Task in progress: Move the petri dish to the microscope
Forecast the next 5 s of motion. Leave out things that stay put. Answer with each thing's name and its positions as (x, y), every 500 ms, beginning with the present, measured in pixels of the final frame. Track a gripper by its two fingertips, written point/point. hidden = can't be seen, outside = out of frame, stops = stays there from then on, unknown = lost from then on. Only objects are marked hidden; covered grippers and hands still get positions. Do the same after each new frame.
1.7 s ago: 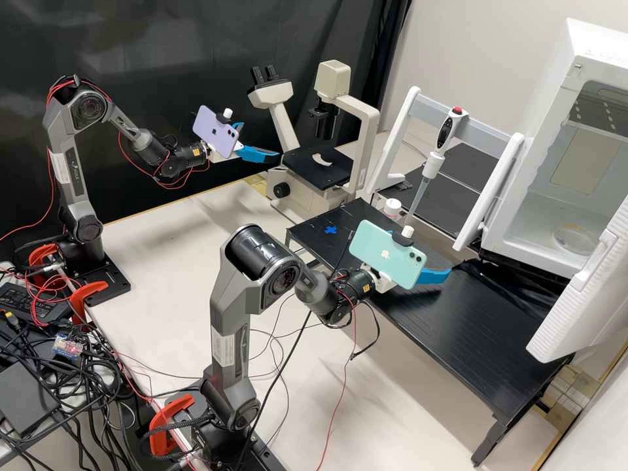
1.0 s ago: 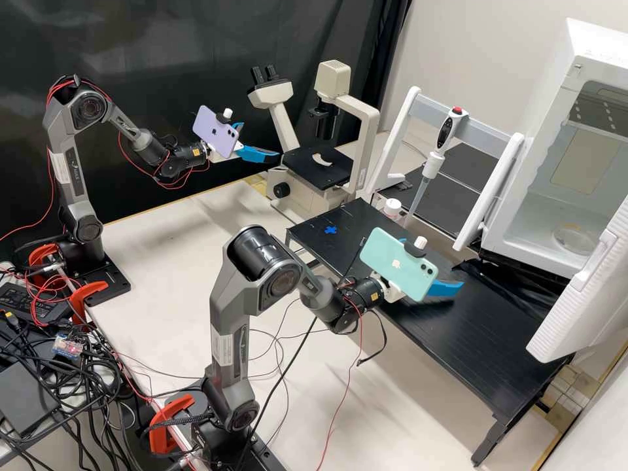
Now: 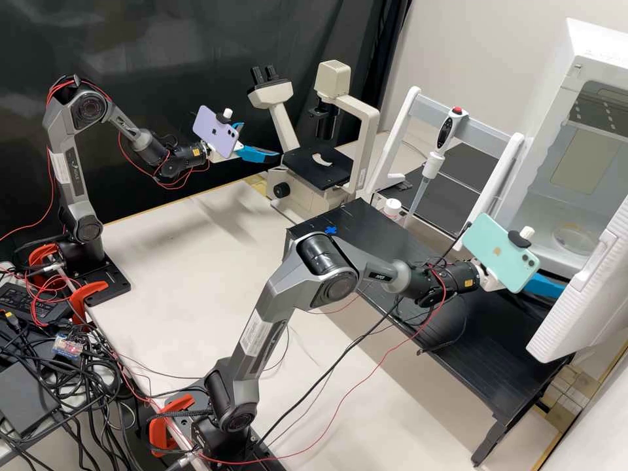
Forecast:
robot's right gripper: (573, 290)/(524, 238) (596, 271)/(545, 221) (592, 263)/(537, 221) (581, 255)/(548, 229) (587, 262)/(555, 235) (596, 274)/(543, 231) (604, 264)/(547, 222) (599, 266)/(542, 225) (588, 264)/(554, 238) stops

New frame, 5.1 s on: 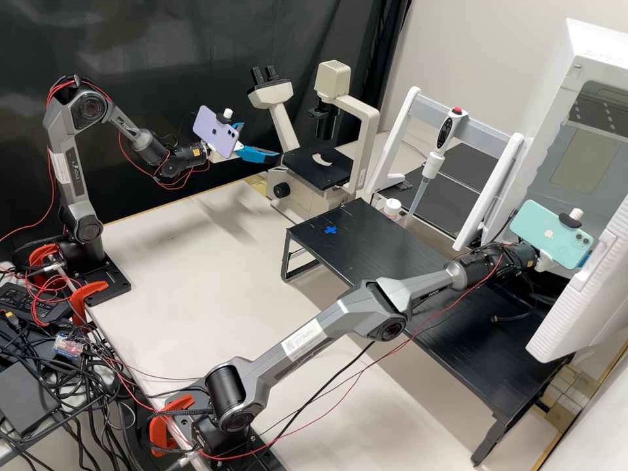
clear petri dish: hidden hidden hidden (538, 297) (488, 292) hidden hidden hidden hidden hidden (328, 156)
robot's right gripper: (588, 266)/(554, 241) (587, 263)/(553, 237) (577, 273)/(544, 245) (547, 316)/(516, 282) (499, 302)/(463, 271) (437, 275)/(399, 249) (369, 233)/(328, 217) (344, 194)/(301, 187) (328, 178)/(287, 177) (321, 168)/(283, 166) (339, 164)/(306, 155)

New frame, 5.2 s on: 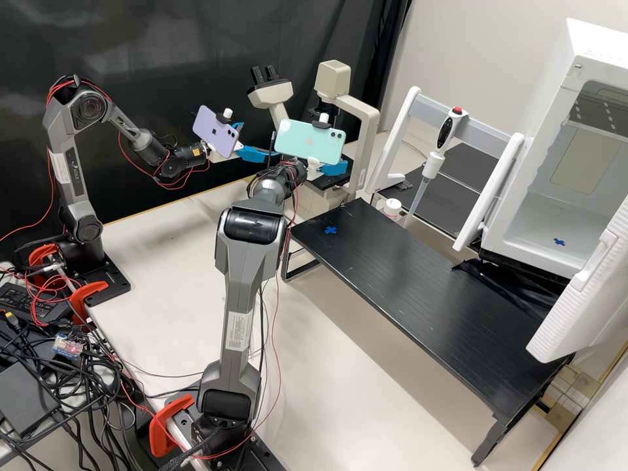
robot's right gripper: (344, 162)/(311, 151) (345, 152)/(313, 139) (348, 173)/(315, 163) (351, 167)/(318, 156) (332, 171)/(299, 162) (327, 161)/(295, 154) (340, 162)/(309, 156) (344, 166)/(314, 160) (352, 173)/(322, 165) (339, 170)/(308, 163) (333, 167)/(302, 161)

